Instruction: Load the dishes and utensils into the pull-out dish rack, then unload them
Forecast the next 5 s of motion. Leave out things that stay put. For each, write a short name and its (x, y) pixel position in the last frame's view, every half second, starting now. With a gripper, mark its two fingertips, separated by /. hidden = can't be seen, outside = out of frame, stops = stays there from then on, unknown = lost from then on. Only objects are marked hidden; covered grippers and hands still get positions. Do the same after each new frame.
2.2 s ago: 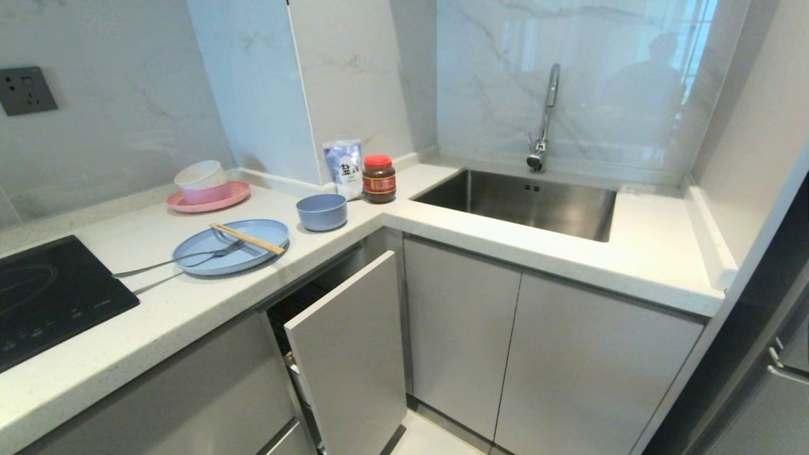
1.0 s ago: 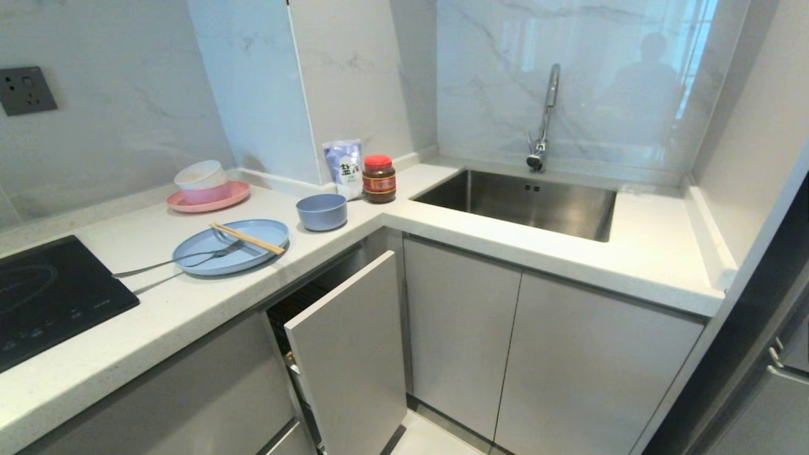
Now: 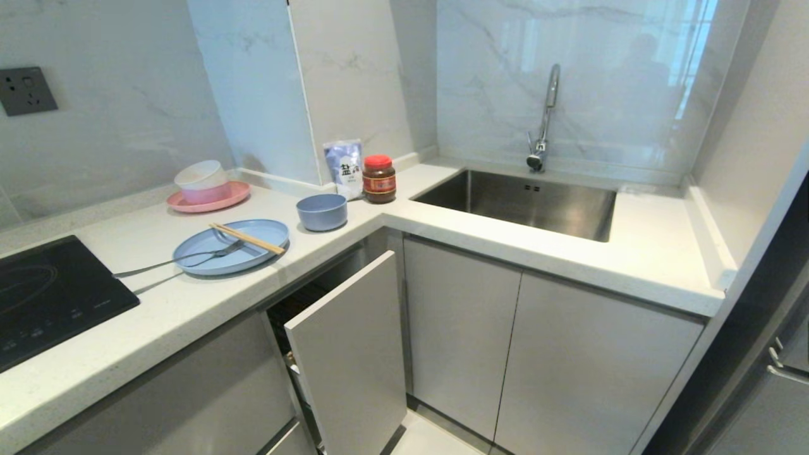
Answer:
pull-out dish rack drawer: (346, 354) (346, 354) (346, 354) (346, 354) (346, 354) (346, 354) (348, 355) (354, 357) (359, 359) (367, 361) (377, 365)
robot's left gripper: outside (20, 38)/(22, 38) (249, 199)/(250, 199) (300, 262)/(301, 262) (312, 279)/(313, 279) (316, 288)/(316, 288) (320, 293)/(321, 293) (330, 298)/(331, 299) (340, 305)/(341, 305) (353, 315)/(354, 315) (374, 327)/(375, 327)

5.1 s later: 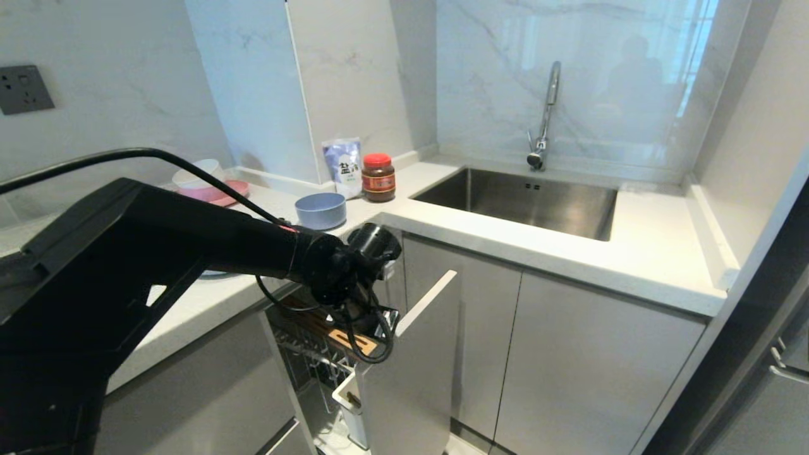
pull-out dish rack drawer: (378, 365) (383, 367) (391, 370) (397, 372) stops
robot's left gripper: (377, 329)/(378, 329) (393, 342)/(394, 342) (408, 349)/(409, 350) (428, 364)/(429, 364) (442, 375)/(443, 375) (451, 382)/(452, 382) (442, 375)/(443, 375) (405, 337)/(406, 338) (361, 270)/(362, 270) (276, 177)/(277, 177) outside

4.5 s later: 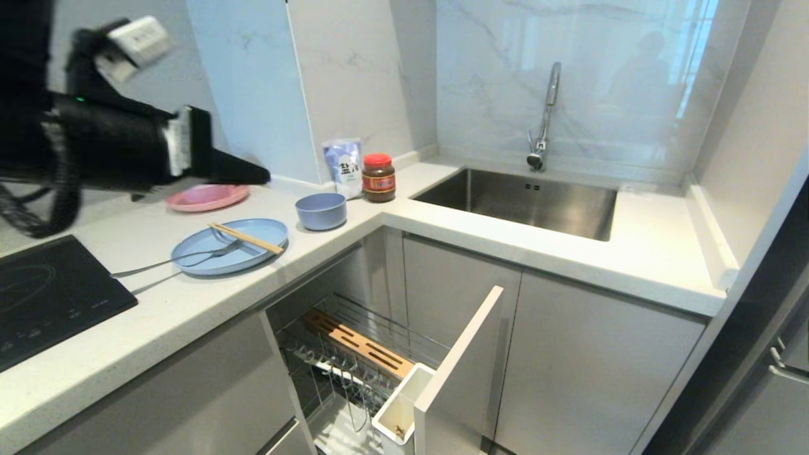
pull-out dish rack drawer: (401, 375) (401, 375) (401, 375) (401, 375) (401, 375) (401, 375) (400, 375) (396, 369) (392, 363) (387, 356) (383, 348)
blue bowl: (322, 211) (322, 211) (322, 211) (322, 211) (322, 211) (322, 211) (321, 209) (312, 194) (302, 180) (286, 159) (261, 132)
robot's left gripper: (265, 170)/(266, 170) outside outside outside outside stops

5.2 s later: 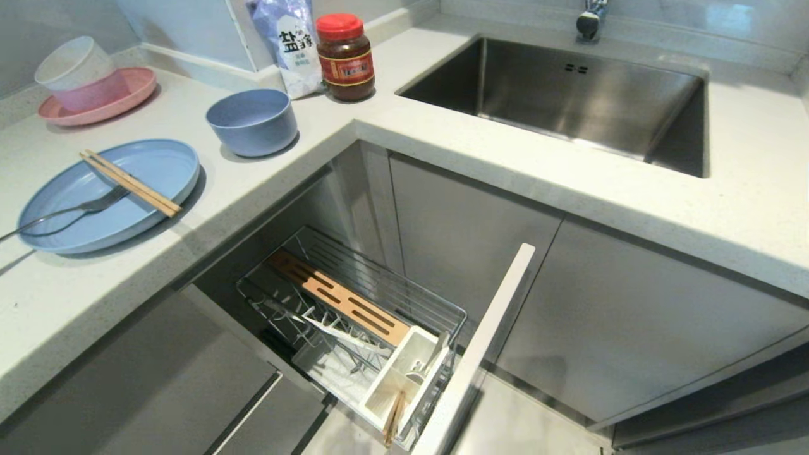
blue bowl: (252, 121) (238, 110) (225, 99) (216, 91) stops
robot's left gripper: outside outside outside outside outside outside (28, 4)/(29, 3) (207, 50)/(208, 49) (198, 42)/(200, 42) (162, 36)/(198, 29) (168, 56)/(235, 49)

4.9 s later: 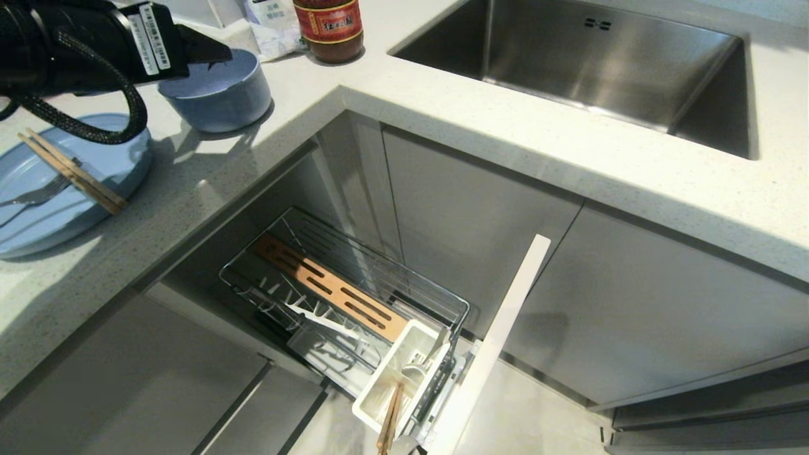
blue bowl: (216, 91) (216, 91) (209, 86) (203, 87) (198, 90) (203, 93) (225, 69) (320, 104) (365, 215) (388, 252) (398, 269)
robot's left gripper: (164, 53)/(230, 46) (198, 75)/(270, 71) (216, 88)/(289, 85) (237, 89)/(270, 88) (249, 85)/(252, 85) (245, 61)/(248, 61) (257, 13)/(260, 12) (360, 59)/(363, 58) (410, 192)/(413, 192) (414, 225)/(416, 223) (419, 237)/(421, 236)

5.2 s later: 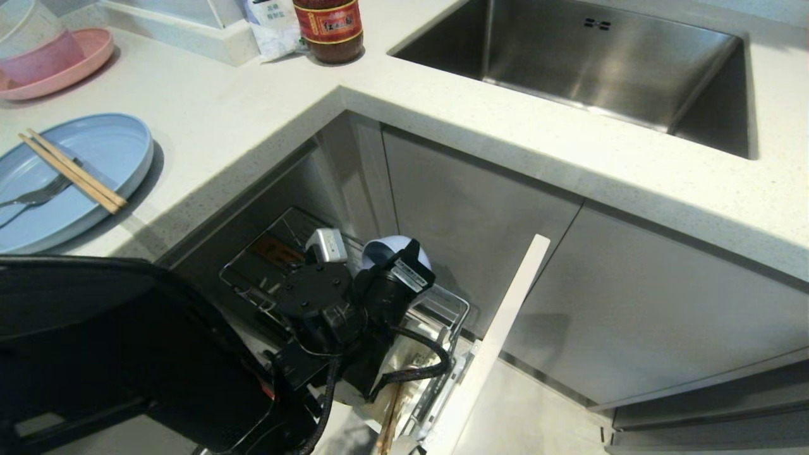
robot's left gripper: (416, 240)/(418, 239) (415, 249)/(416, 248) (413, 254)/(414, 253) (411, 238)/(412, 237) (410, 239)/(411, 238) (413, 248)/(414, 247) (413, 253)/(414, 252) (414, 259)/(415, 258) (408, 263)/(420, 247) (401, 261)/(424, 235) (392, 258)/(427, 226)

